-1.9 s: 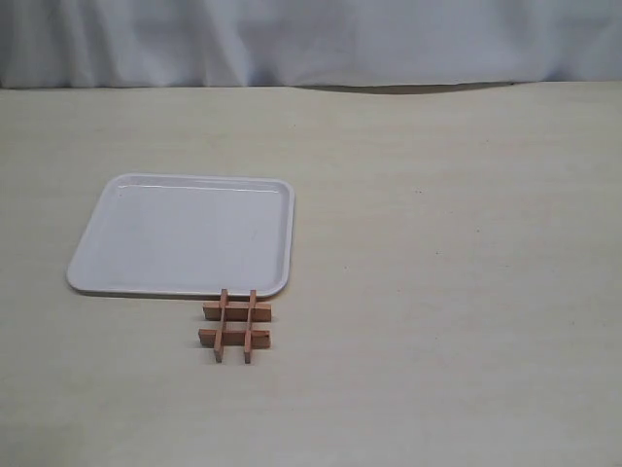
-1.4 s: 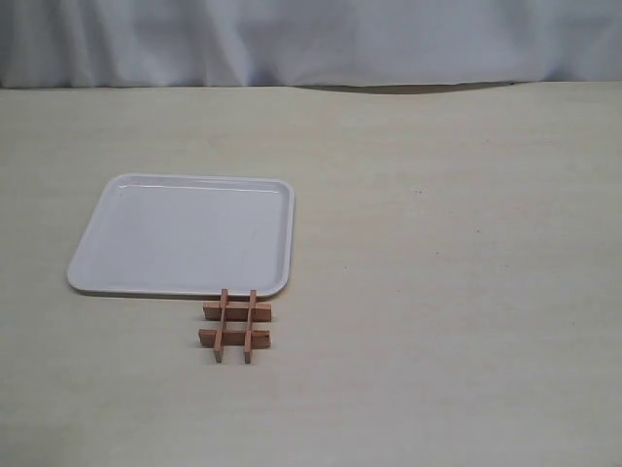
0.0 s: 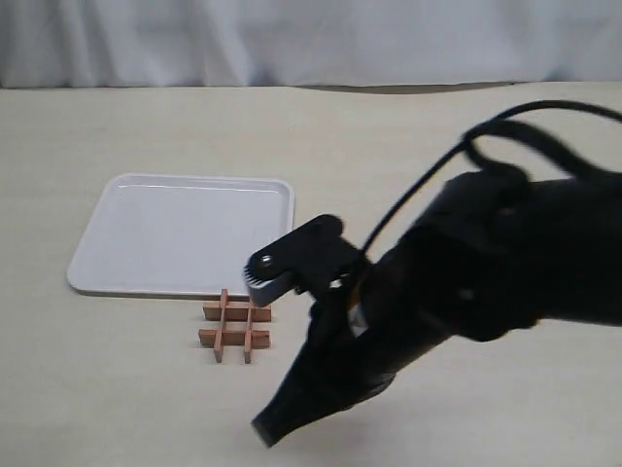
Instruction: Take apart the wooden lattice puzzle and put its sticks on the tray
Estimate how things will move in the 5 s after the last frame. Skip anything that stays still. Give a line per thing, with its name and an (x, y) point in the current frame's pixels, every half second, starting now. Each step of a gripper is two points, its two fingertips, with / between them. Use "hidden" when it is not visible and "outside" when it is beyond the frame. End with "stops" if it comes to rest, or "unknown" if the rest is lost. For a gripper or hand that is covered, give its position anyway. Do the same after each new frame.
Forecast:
notched wooden stick: (250, 326) hidden hidden hidden hidden hidden (216, 179) hidden (223, 212) hidden (223, 212)
robot's right gripper: (320, 386)/(324, 383) (221, 405)/(260, 384) (234, 379)/(273, 366) (242, 362)/(257, 358) (246, 339)/(253, 338) (215, 220)/(220, 215) (246, 195)/(248, 189) (247, 217)/(265, 162) (262, 285)/(310, 238) (169, 392)/(239, 351) (203, 381)/(243, 360)

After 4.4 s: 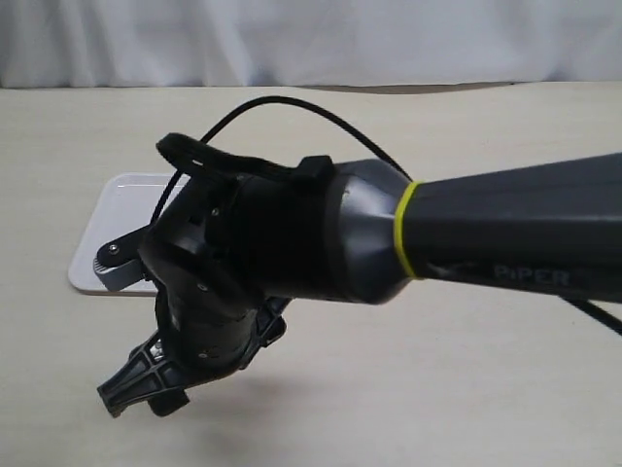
notched wooden stick: hidden hidden hidden hidden (235, 336) (235, 336) (235, 336) (235, 336) (235, 336) (235, 336) (219, 310)
robot's right gripper: (175, 390)/(243, 346) (200, 392)/(241, 369) (203, 371)/(243, 354) (224, 355)/(230, 353) (203, 290)/(210, 286) (195, 212)/(198, 206) (195, 259)/(220, 201) (236, 334)/(264, 271) (255, 379)/(268, 314) (253, 365)/(262, 325) (267, 330)/(269, 324)

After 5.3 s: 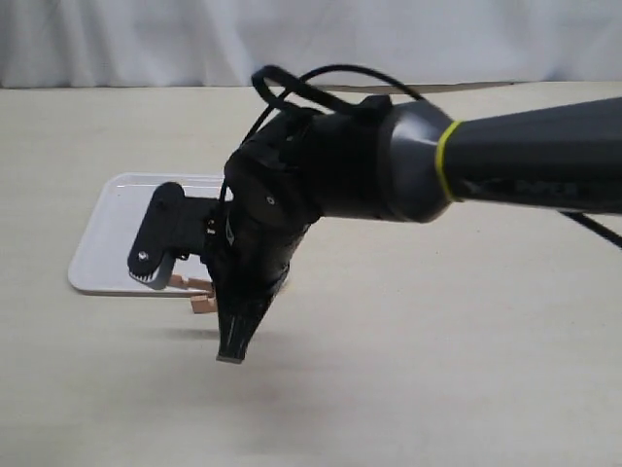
notched wooden stick: (203, 285) (142, 186) hidden (129, 253) stops
notched wooden stick: (224, 303) (224, 303) (224, 303) (224, 303) (224, 303) (224, 301) (206, 259) hidden (244, 249) stops
robot's right gripper: (239, 300)/(240, 293) (168, 213)/(172, 208) (138, 258)/(151, 250) (135, 247)/(173, 204) (224, 333)/(239, 284) (229, 318)/(232, 307) (210, 273)/(212, 269) (227, 232)/(228, 229) (226, 241)/(243, 201) (246, 249)/(249, 245) (428, 124)/(433, 123)

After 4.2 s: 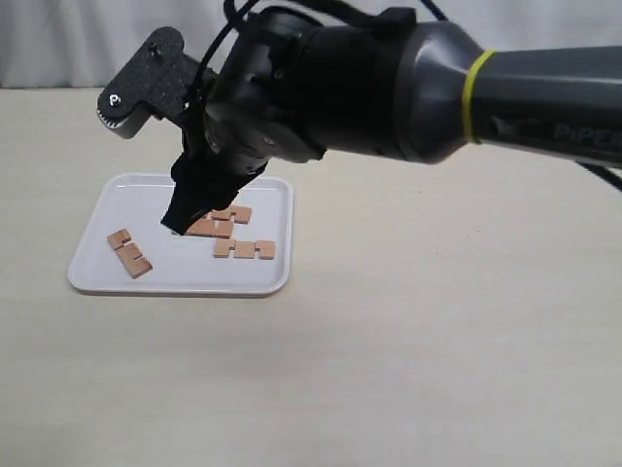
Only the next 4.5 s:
robot's right gripper: (203, 186)/(232, 146) (287, 214)/(291, 212) (565, 96)/(570, 96) outside outside outside outside outside stops

